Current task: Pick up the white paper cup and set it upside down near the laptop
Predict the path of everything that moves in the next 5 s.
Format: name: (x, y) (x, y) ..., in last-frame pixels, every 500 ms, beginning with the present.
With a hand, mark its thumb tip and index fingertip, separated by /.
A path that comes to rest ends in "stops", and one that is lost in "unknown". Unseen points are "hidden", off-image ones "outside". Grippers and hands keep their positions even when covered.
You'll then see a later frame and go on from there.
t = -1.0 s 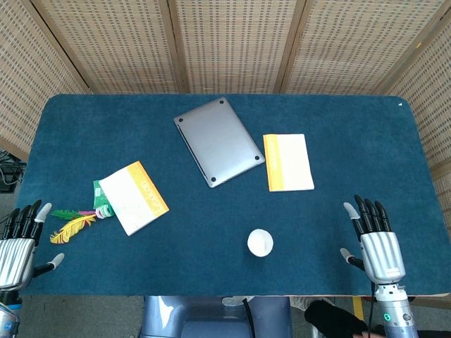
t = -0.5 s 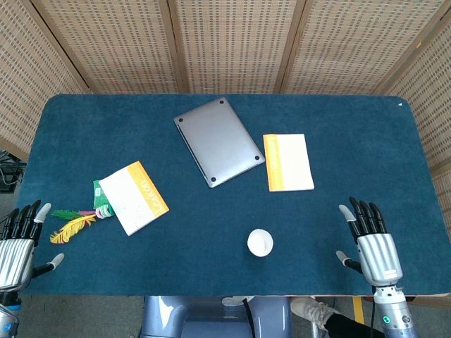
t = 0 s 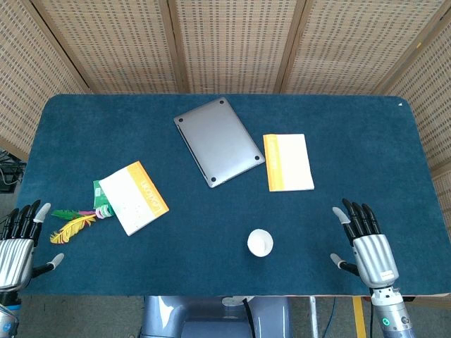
white paper cup: (260, 243) (260, 243) (260, 243) (260, 243) (260, 243) (259, 242) (255, 242) (242, 221) (236, 211) (239, 208) (248, 206)
right robot hand: (332, 255)/(334, 208) (295, 263)/(285, 223) (277, 266)/(261, 228) (271, 265)/(254, 228) (265, 262)/(249, 226) (263, 257)/(252, 227) (259, 254)/(250, 227) (245, 234)/(240, 207) (236, 222)/(234, 197) (240, 218)/(239, 194) (253, 219)/(251, 188)

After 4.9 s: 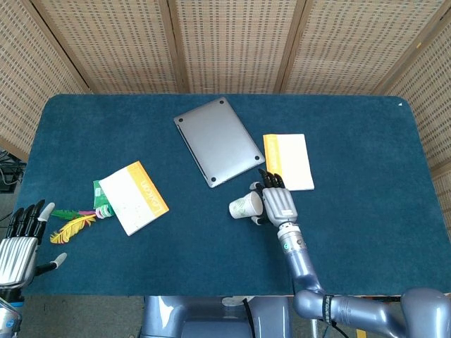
white paper cup: (247, 206) (252, 206) (252, 206) hidden hidden (245, 209) (242, 209) (240, 203) (247, 206) (254, 207) (257, 208)
left robot hand: (66, 254)/(53, 204) (67, 255)/(55, 204) (68, 254)/(55, 204) (68, 255)/(57, 204) (70, 256)/(58, 205) (71, 257)/(60, 206) (73, 258)/(62, 207) (73, 258)/(63, 207) (74, 259)/(65, 208) (72, 258)/(61, 207) (67, 255)/(53, 204)
right robot hand: (252, 218)/(251, 187) (254, 226)/(250, 192) (244, 225)/(236, 197) (241, 223)/(233, 196) (241, 222)/(232, 196) (238, 221)/(234, 197) (235, 218)/(238, 196) (235, 211)/(239, 187) (241, 213)/(245, 190) (255, 214)/(262, 182) (292, 221)/(299, 180)

